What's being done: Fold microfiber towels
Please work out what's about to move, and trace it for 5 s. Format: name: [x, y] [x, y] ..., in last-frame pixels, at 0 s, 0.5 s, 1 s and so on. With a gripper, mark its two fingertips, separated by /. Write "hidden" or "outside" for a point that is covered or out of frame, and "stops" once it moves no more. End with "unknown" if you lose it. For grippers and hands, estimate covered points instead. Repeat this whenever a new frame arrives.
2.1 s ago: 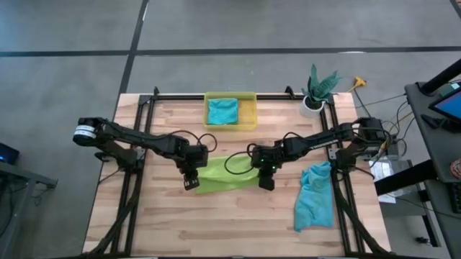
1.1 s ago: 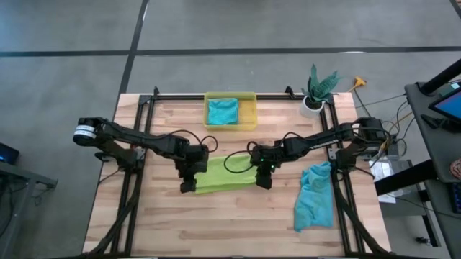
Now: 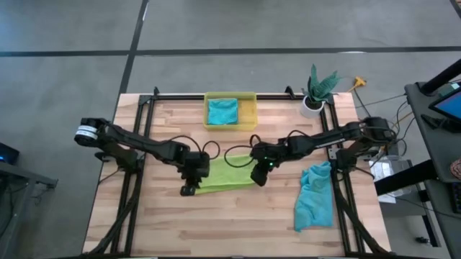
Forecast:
robot's left gripper: [200, 183]/[199, 188] [204, 184]/[204, 189] [204, 179]/[203, 185] [206, 182]/[206, 187] [213, 180]/[212, 185] [211, 185]/[211, 190] [215, 183]/[214, 188] stops
robot's right gripper: [251, 174]/[253, 171] [251, 177]/[253, 175] [247, 172]/[250, 171] [237, 167]/[239, 166] [242, 157]/[244, 154] [242, 152]/[244, 148] [243, 144]/[245, 141] stops

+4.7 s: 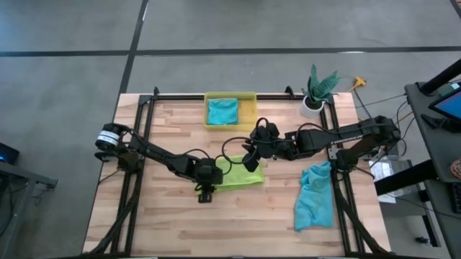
robot's right gripper: [243, 145]/[245, 142] [243, 145]/[245, 142] [243, 145]/[245, 142] [249, 149]/[251, 146] [255, 154]/[257, 151] [268, 172]/[270, 169] [266, 179]/[269, 176] [266, 179]/[268, 176] [257, 177]/[259, 175] [246, 175]/[247, 171] [246, 173]/[247, 169]

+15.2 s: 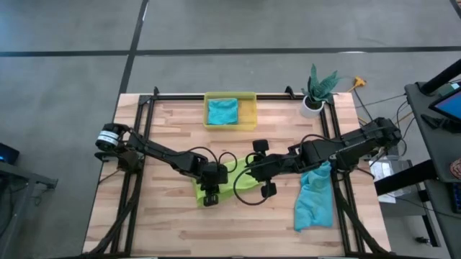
robot's left gripper: [219, 193]/[219, 193] [219, 193]/[219, 193] [219, 193]/[219, 195] [210, 191]/[210, 196] [204, 183]/[205, 188] [207, 181]/[208, 186] [202, 182]/[203, 186] [209, 184]/[209, 188] [198, 183]/[199, 188] [203, 183]/[204, 188] [218, 184]/[219, 189]
robot's right gripper: [246, 172]/[245, 167] [244, 169]/[243, 164] [243, 169]/[242, 164] [240, 169]/[239, 164] [236, 169]/[236, 164] [236, 169]/[237, 165] [239, 168]/[241, 164] [248, 176]/[249, 173] [252, 176]/[253, 174] [242, 173]/[243, 171] [242, 162]/[243, 159]

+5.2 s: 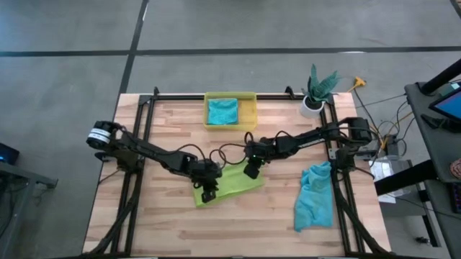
green microfiber towel: [227, 181] [227, 180] [227, 180] [228, 179] [228, 179] [229, 178] [229, 178] [230, 178] [231, 177] [231, 171] [231, 166]
robot's left gripper: [217, 185]/[218, 190] [220, 195]/[220, 200] [217, 199]/[217, 204] [214, 193]/[215, 197] [208, 180]/[209, 185] [204, 175]/[206, 180] [204, 175]/[206, 179] [203, 173]/[205, 178] [200, 169]/[201, 173] [198, 152]/[200, 156] [198, 148]/[200, 152]
robot's right gripper: [248, 162]/[249, 160] [251, 162]/[253, 160] [252, 160]/[254, 158] [246, 158]/[248, 156] [260, 168]/[264, 167] [260, 172]/[263, 172] [256, 172]/[259, 172] [251, 171]/[252, 170] [258, 164]/[258, 164] [251, 142]/[251, 142] [235, 160]/[235, 160]

